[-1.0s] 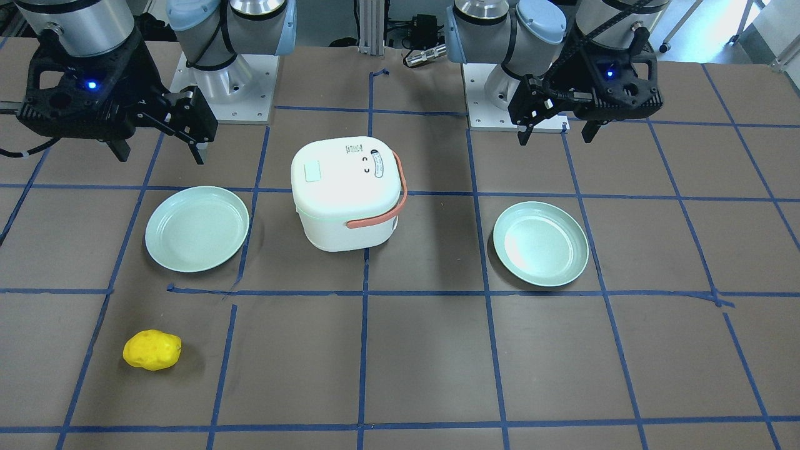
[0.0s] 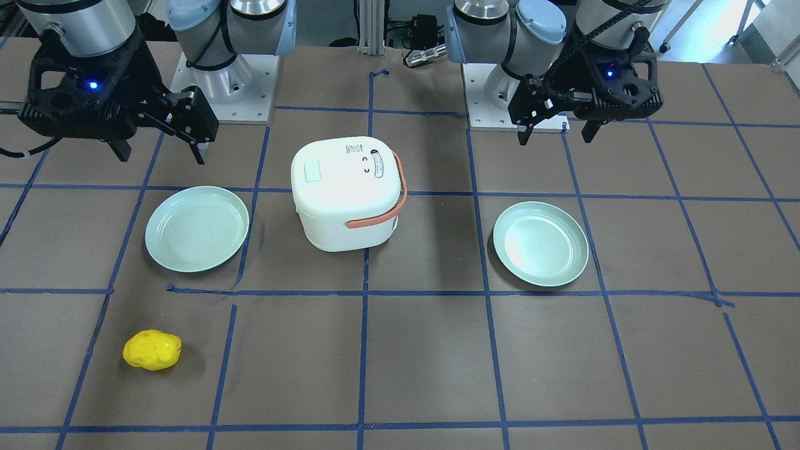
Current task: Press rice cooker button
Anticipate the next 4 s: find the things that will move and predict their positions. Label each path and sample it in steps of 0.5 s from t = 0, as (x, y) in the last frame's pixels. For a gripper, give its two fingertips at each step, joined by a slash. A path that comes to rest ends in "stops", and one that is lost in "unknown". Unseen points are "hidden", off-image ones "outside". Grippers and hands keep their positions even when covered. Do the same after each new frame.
white rice cooker lid: (345, 174) (345, 174) (345, 174) (345, 174) (345, 174) (346, 173) (350, 169) (365, 157) (386, 138)
robot's right gripper: (200, 159)/(129, 156) (211, 158)/(144, 156) (263, 154)/(254, 154) (294, 163)/(294, 163) (303, 173)/(303, 173) (309, 172)/(309, 172) (318, 171)/(298, 172) (306, 172)/(249, 172) (231, 177)/(162, 174)

